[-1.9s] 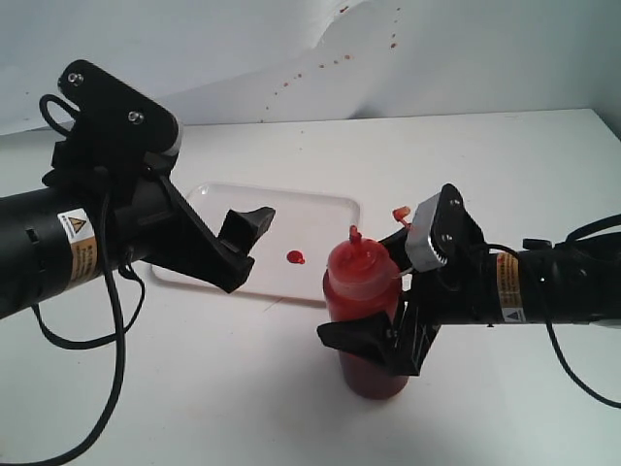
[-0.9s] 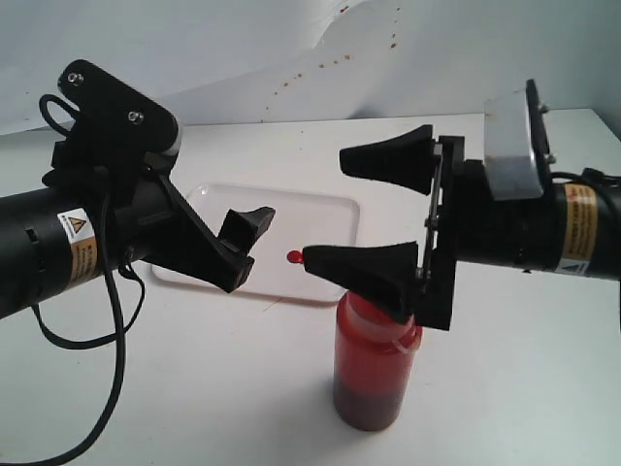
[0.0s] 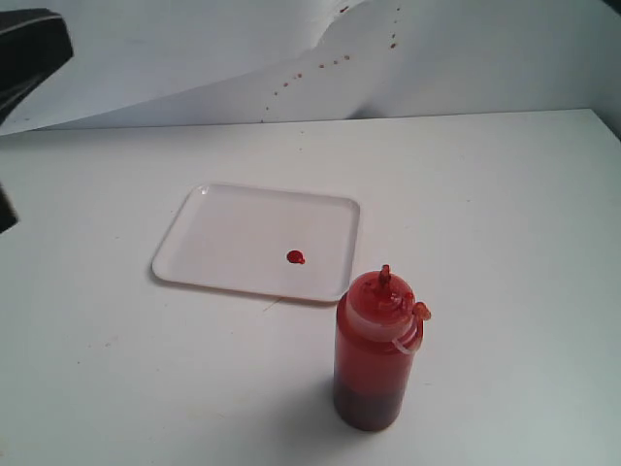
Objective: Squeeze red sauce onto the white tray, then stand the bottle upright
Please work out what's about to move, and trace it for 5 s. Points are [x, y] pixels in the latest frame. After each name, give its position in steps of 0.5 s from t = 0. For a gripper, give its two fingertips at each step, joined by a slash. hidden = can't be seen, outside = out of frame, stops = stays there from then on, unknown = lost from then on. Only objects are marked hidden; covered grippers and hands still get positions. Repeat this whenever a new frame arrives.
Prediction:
robot's left gripper: [58, 31]/[58, 31] outside outside outside outside outside outside outside stops

